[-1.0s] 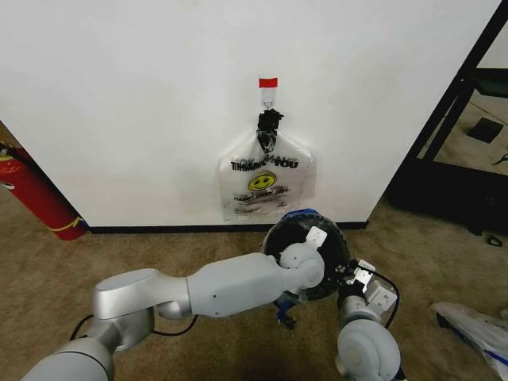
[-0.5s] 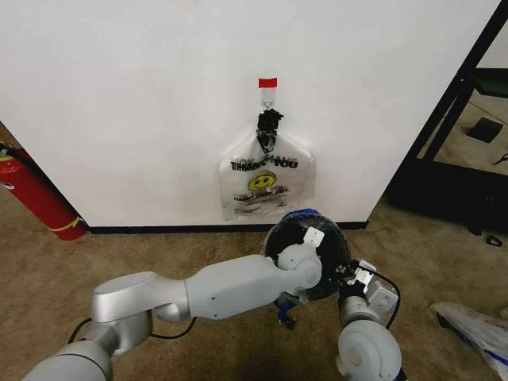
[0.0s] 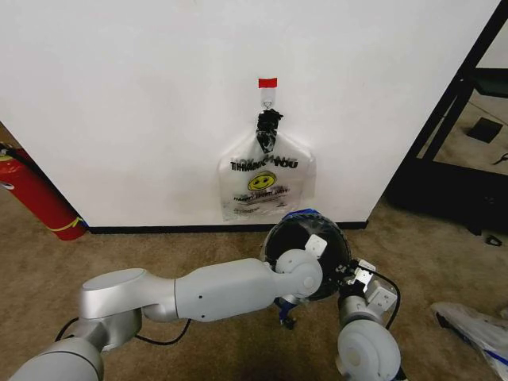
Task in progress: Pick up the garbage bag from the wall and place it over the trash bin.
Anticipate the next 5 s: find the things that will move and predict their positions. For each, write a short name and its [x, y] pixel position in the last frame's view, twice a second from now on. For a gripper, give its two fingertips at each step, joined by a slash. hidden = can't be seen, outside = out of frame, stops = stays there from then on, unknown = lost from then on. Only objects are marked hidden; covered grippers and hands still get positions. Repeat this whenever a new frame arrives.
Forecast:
red trash bin with dark rim: [303, 260] [307, 259] [314, 257] [312, 255] [304, 253] [284, 261] [267, 267] [263, 268] [258, 269] stops
clear garbage bag with blue handles: [303, 261] [307, 260] [312, 257] [309, 255] [301, 253] [281, 261] [265, 268] [260, 269] [255, 269] stops
robot's left gripper: [308, 265]/[309, 265] [313, 260]/[314, 260] [316, 227]/[327, 232] [249, 216]/[275, 223] [217, 251]/[245, 255] [204, 253]/[233, 253] [202, 249]/[233, 248] [203, 251]/[233, 249] [201, 249]/[231, 247] [204, 247]/[234, 246] [176, 229]/[208, 228]
robot's right gripper: [342, 260]/[341, 260] [343, 260]/[342, 260] [348, 262]/[348, 262] [344, 263]/[344, 263] [333, 264]/[333, 264] [313, 270]/[313, 270] [295, 275]/[295, 275] [294, 277]/[290, 273] [303, 278]/[287, 264] [306, 269]/[285, 255] [347, 231]/[316, 227]

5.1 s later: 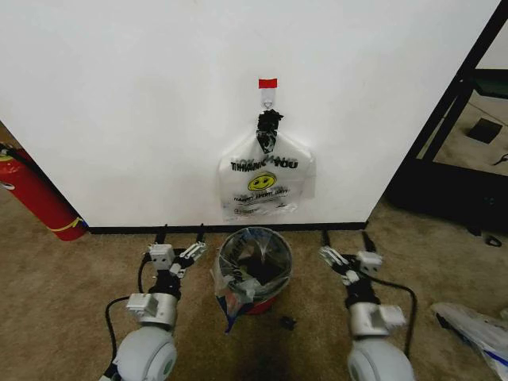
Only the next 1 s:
robot's left gripper: [167, 226]/[200, 225] [149, 239]/[185, 237] [149, 239]/[186, 238]
robot's right gripper: [363, 233]/[329, 230] [396, 259]/[354, 254] [405, 266]/[362, 259]

